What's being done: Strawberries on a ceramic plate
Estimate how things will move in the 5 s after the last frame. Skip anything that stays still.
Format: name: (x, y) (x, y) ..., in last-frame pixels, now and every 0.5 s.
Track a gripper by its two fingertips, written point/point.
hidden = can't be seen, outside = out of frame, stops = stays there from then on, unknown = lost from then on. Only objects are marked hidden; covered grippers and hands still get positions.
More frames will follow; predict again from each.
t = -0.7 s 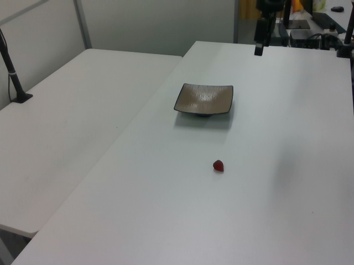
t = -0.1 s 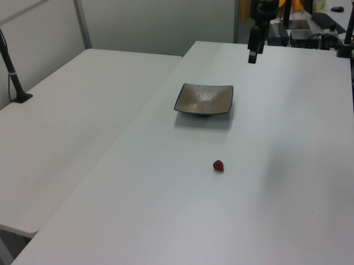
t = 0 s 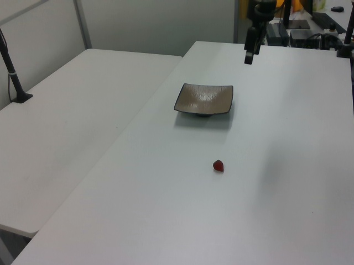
red strawberry: (218, 166) (218, 166) (218, 166) (218, 166) (218, 166) (218, 166) (218, 165) (219, 148) (228, 111) (240, 80) (229, 78)
gripper: (256, 55)/(250, 63) (243, 69)/(237, 79) (231, 101)/(225, 116) (218, 128)/(212, 144) (220, 143)/(217, 161) (220, 156)/(219, 174) (218, 164)/(218, 173) (216, 154)/(216, 160) (226, 108)/(225, 113) (240, 77)/(240, 81) (226, 75)/(225, 79)

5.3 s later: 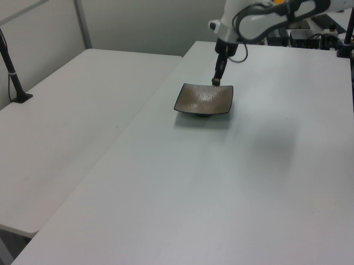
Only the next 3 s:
red strawberry: (216, 82) (206, 96) (204, 104) stops
gripper: (215, 82)/(215, 86) (205, 95)/(204, 99) (204, 87)/(201, 99) (232, 69)/(230, 79) (264, 43)/(260, 52) (272, 41)/(270, 50) (261, 46)/(259, 56)

